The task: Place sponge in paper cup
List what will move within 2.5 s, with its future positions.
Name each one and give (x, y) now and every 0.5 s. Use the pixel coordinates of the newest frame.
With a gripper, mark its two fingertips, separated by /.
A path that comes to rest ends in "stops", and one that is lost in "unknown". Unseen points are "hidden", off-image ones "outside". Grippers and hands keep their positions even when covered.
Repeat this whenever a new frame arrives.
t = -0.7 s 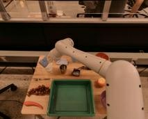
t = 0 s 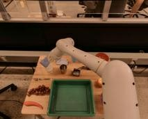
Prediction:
robot's right gripper: (51, 63)/(47, 59) (51, 63)/(47, 59) (53, 65)/(44, 57) (54, 66)/(43, 56) (54, 65)/(43, 55) (61, 61)/(51, 49)

